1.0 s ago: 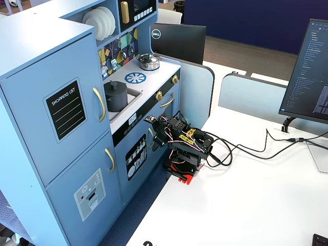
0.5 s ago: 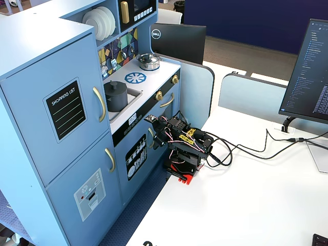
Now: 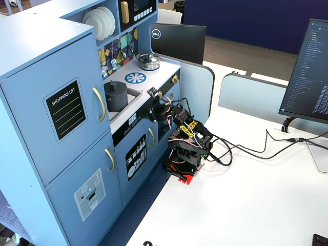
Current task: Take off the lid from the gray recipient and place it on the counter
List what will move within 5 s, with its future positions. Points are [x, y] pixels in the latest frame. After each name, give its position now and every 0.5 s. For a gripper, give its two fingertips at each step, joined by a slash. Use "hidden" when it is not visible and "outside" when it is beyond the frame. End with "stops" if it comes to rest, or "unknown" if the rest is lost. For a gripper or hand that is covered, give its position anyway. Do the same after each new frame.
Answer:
gray pot lid: [115, 88] [115, 88] [115, 88] [115, 88] [115, 88] [114, 84] [133, 73] [140, 78] [143, 83] stops
black robot gripper: [142, 118]/[143, 116] [130, 106]/[135, 101] [118, 94]/[126, 86] [110, 91]/[113, 83] [108, 89]/[110, 84] [109, 83]/[111, 79] [129, 72]/[131, 68] [136, 77]/[137, 74] [138, 83]/[140, 79] [137, 84]/[144, 79] [139, 90]/[147, 85]

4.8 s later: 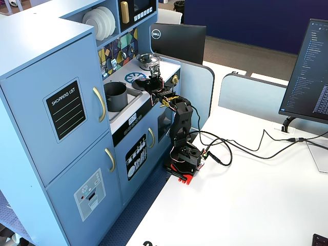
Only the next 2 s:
black robot gripper: [138, 84]/[149, 76] [141, 99]/[143, 97] [152, 142]/[154, 141] [153, 151]/[154, 150] [152, 151]/[153, 150]

